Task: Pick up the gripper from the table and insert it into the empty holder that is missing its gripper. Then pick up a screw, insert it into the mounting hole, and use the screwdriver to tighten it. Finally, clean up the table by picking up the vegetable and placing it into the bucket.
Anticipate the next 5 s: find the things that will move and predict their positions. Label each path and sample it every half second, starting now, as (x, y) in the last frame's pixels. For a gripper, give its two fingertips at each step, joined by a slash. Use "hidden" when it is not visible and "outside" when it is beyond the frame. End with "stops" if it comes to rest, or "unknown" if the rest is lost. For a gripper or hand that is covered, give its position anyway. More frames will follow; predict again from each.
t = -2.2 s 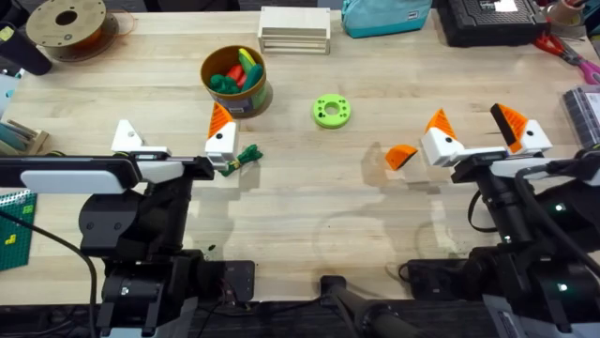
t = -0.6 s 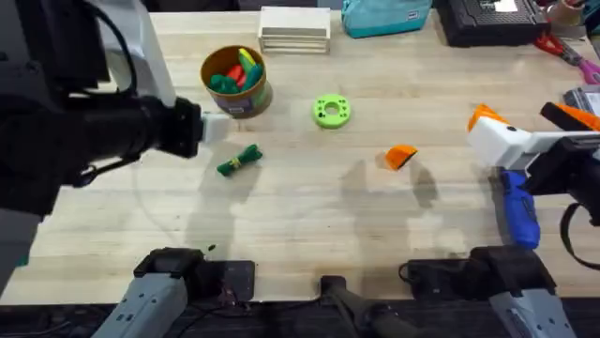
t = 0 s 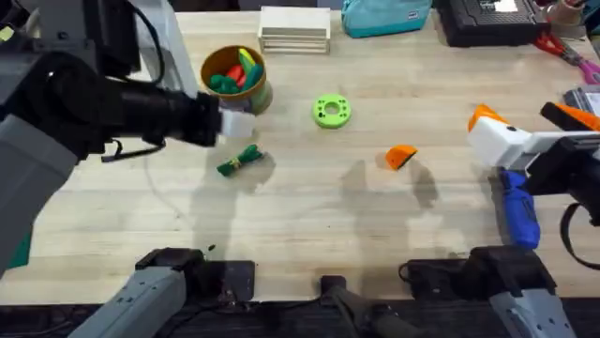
left gripper: (159, 117)/(249, 122) (170, 106)/(261, 119) (181, 95)/(273, 116) (200, 110)/(284, 135) (220, 116)/(299, 148) (229, 119)/(305, 158) (238, 122)/(312, 167) (247, 127)/(317, 177) (256, 134)/(321, 186) (260, 136)/(323, 192) (260, 136)/(323, 192)
right gripper: (483, 103)/(546, 104) (483, 103)/(546, 104) (483, 103)/(546, 104) (483, 103)/(546, 104) (483, 103)/(546, 104) (480, 107)/(541, 109) (477, 111)/(537, 114) (459, 122)/(516, 117) (430, 141)/(480, 124) (401, 169)/(436, 148) (394, 167)/(422, 146)

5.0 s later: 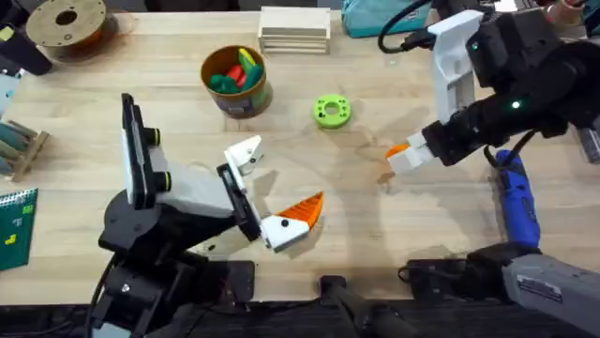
orange gripper fingertip: (400, 157) (400, 157) (397, 147) (370, 131) (315, 141) (288, 152) (281, 145) (277, 146) (270, 146) (260, 145) (250, 144)
left gripper: (260, 136)/(323, 192) (260, 136)/(323, 192) (260, 136)/(323, 192) (260, 136)/(323, 192) (260, 136)/(323, 192) (260, 136)/(323, 192) (259, 136)/(323, 191) (258, 134)/(322, 189) (256, 133)/(321, 187) (251, 131)/(317, 181) (243, 128)/(312, 171)
right gripper: (394, 167)/(422, 146) (391, 166)/(412, 147) (394, 149)/(402, 143) (368, 131)/(376, 130) (319, 135)/(325, 144) (295, 143)/(302, 154) (286, 137)/(295, 148) (282, 138)/(290, 149) (276, 137)/(284, 149) (263, 137)/(271, 148) (250, 137)/(259, 148)

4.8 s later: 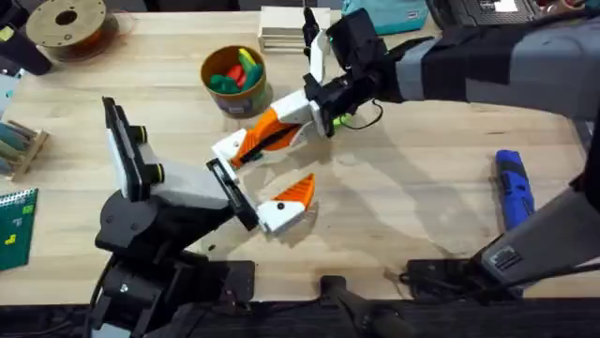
orange gripper fingertip: (251, 145) (248, 144) (245, 144) (248, 145) (255, 147) (265, 153) stops
left gripper: (245, 129)/(313, 173) (240, 128)/(310, 167) (236, 127)/(307, 161) (268, 128)/(311, 167) (279, 134)/(315, 175) (293, 146)/(323, 192) stops
right gripper: (252, 137)/(261, 148) (247, 136)/(257, 147) (243, 134)/(253, 146) (240, 129)/(260, 152) (243, 130)/(264, 149) (247, 116)/(264, 135) (285, 86)/(317, 93) (307, 113)/(336, 111) (303, 113)/(333, 109) (308, 117)/(330, 112) (314, 119)/(326, 114)

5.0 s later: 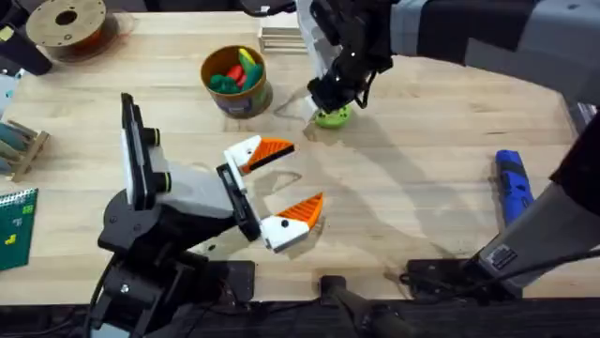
small black screw: (321, 115) (321, 115) (321, 115) hidden hidden hidden (248, 150) hidden hidden hidden hidden
right gripper: (314, 119)/(326, 114) (316, 118)/(325, 114) (318, 115)/(323, 113) (317, 108)/(323, 105) (312, 100)/(317, 98) (274, 101)/(280, 98) (246, 148)/(251, 146) stops

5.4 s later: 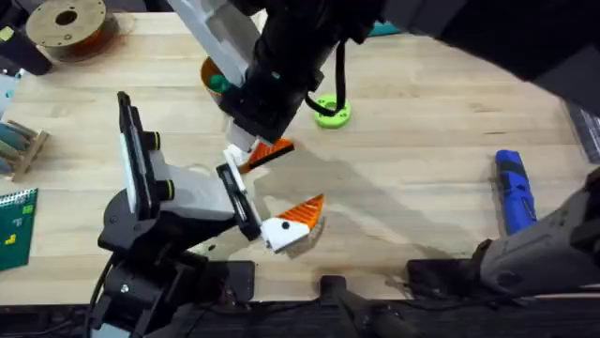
right gripper: (245, 151)/(250, 149) (245, 151)/(250, 149) (245, 151)/(250, 149) (246, 151)/(251, 149) (246, 151)/(251, 149) (246, 151)/(251, 149) (245, 151)/(251, 149) (245, 151)/(251, 149) (245, 150)/(253, 148) (245, 145)/(262, 142) (252, 134)/(275, 134)

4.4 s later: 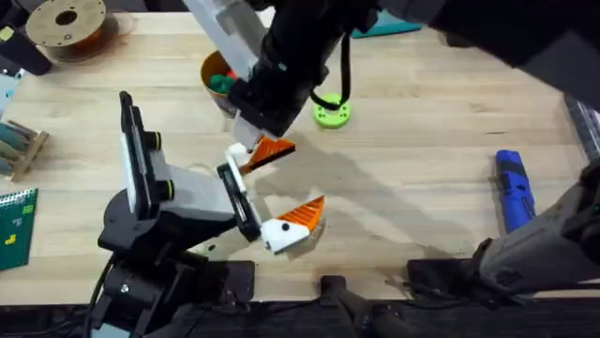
right gripper: (244, 147)/(260, 144) (253, 131)/(277, 131) (243, 158)/(259, 152) (245, 156)/(256, 151) (245, 154)/(254, 150) (246, 151)/(252, 148) (246, 151)/(253, 148) (248, 154)/(255, 151) stops

